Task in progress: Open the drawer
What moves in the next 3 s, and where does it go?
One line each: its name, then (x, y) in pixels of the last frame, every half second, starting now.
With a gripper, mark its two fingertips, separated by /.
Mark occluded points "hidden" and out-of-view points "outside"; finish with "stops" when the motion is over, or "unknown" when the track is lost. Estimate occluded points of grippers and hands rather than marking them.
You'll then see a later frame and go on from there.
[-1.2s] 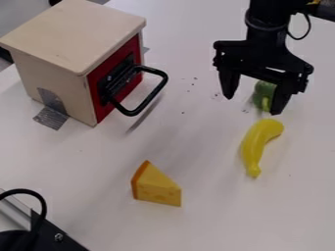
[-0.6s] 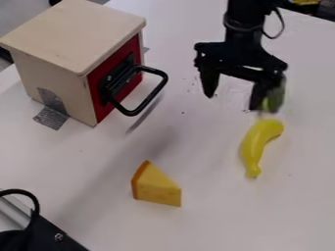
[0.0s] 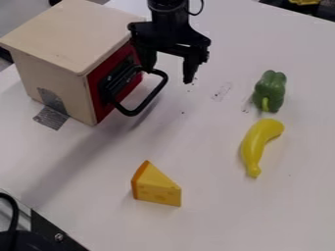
wooden drawer with red front and black handle: (87, 69) (87, 69) (87, 69) (95, 72) (116, 79) (146, 89) (146, 90)
black robot gripper: (148, 72)/(187, 83) (143, 93)/(180, 104) (141, 104)/(174, 116) (154, 104)/(174, 111) (178, 111)/(190, 114) (213, 124)/(225, 128) (212, 126)/(225, 130)

